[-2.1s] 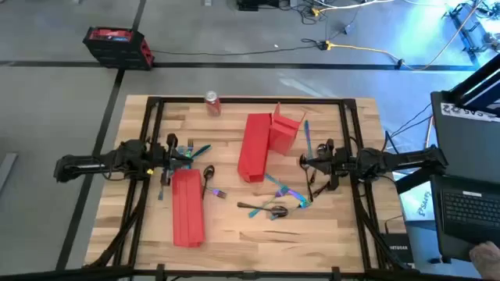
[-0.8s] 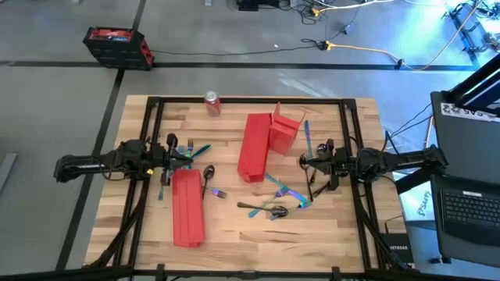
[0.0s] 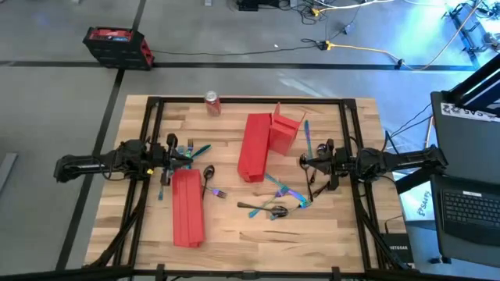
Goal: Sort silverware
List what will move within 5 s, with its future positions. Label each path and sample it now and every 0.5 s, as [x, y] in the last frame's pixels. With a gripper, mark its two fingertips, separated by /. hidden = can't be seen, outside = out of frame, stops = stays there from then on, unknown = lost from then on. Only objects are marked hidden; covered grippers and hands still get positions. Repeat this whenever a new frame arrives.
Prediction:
robot's left gripper: [194, 162]/[194, 162] [194, 162]/[194, 162] [194, 162]/[194, 162] [194, 162]/[194, 162] [194, 161]/[194, 161] [194, 158]/[194, 158] [163, 135]/[163, 135] [186, 170]/[186, 170] [158, 196]/[158, 196] [165, 213]/[165, 213] [175, 215]/[175, 215]

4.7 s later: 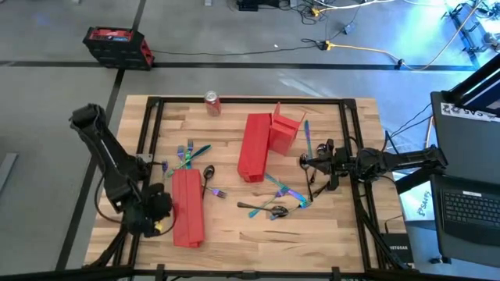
red plastic tray: [187, 208] [187, 208] [192, 207] [196, 206] [202, 204] [207, 202] [212, 200] stops
robot's left gripper: [170, 216]/[170, 216] [176, 214]/[176, 214] [179, 215]/[179, 215] [188, 209]/[188, 209] [200, 202]/[200, 202] [210, 197]/[210, 197] [217, 210]/[217, 210] [223, 198]/[220, 209] [207, 191]/[198, 203] [205, 198]/[194, 205] [206, 196]/[196, 202]

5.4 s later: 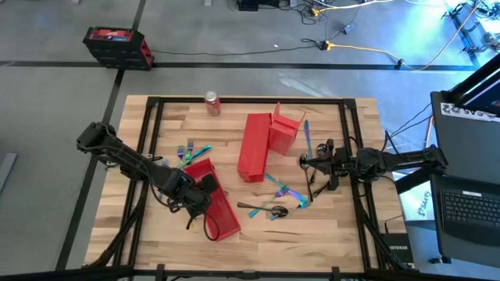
red plastic tray: [212, 200] [213, 190] [215, 181] [216, 171] [209, 133] [204, 121] [199, 117] [195, 123] stops
robot's left gripper: [204, 194]/[200, 196] [202, 195]/[202, 195] [206, 193]/[206, 193] [202, 170]/[202, 170] [195, 137]/[195, 137] [196, 122]/[196, 122] [192, 127]/[192, 127] [191, 135]/[191, 135] stops

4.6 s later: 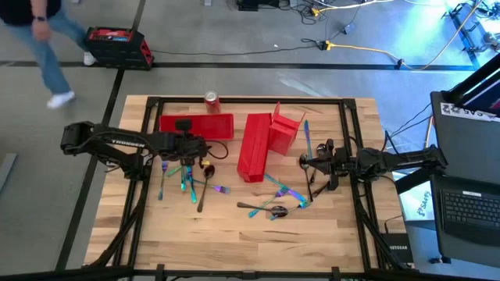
robot's left gripper: [193, 136]/[193, 136] [190, 135]/[190, 135] [190, 137]/[190, 137] [189, 141]/[189, 141] [190, 143]/[190, 143] [191, 147]/[191, 147] [191, 147]/[191, 147] [192, 144]/[192, 145] [194, 136]/[194, 140] [199, 130]/[199, 136] [239, 141]/[239, 148]

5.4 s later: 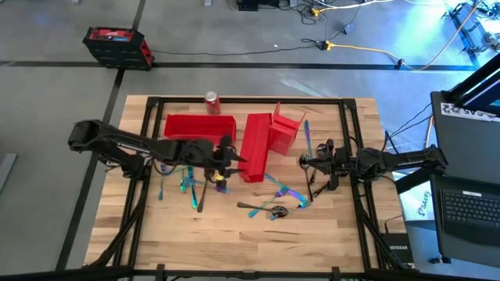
robot's left gripper: [247, 163]/[247, 170] [250, 163]/[250, 170] [249, 160]/[249, 166] [247, 161]/[247, 168] [250, 156]/[249, 162] [248, 128]/[250, 134] stops
robot's right gripper: [306, 163]/[306, 163] [306, 163]/[306, 163] [306, 163]/[306, 163] [306, 163]/[306, 163] [307, 157]/[307, 157] [333, 117]/[333, 117] [333, 97]/[333, 97] [297, 109]/[298, 106] [282, 126]/[286, 110] [279, 135]/[283, 118] [282, 138]/[285, 122]

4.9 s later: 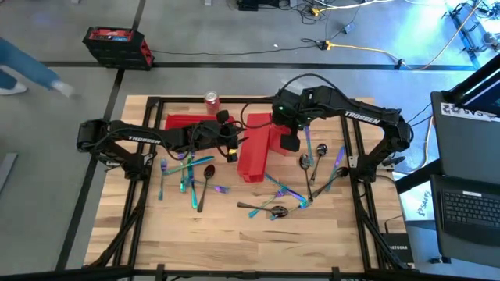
red plastic tray: [284, 131] [284, 131] [286, 123] [287, 114] [288, 118] [289, 119] [285, 128] [282, 132] stops
robot's left gripper: [247, 130]/[248, 136] [247, 130]/[248, 137] [247, 130]/[248, 136] [247, 130]/[248, 136] [247, 129]/[248, 136] [246, 128]/[248, 134] [246, 127]/[247, 133] [245, 125]/[247, 131] [240, 135]/[241, 141] [238, 156]/[236, 162] [236, 158]/[235, 162]
robot's right gripper: [282, 140]/[285, 123] [283, 136]/[285, 125] [284, 132]/[286, 124] [288, 133]/[289, 125] [289, 140]/[290, 132] [288, 142]/[289, 135] [286, 147]/[287, 137] [285, 157]/[287, 144] [265, 154]/[268, 142] [254, 169]/[260, 163] [258, 172]/[265, 170]

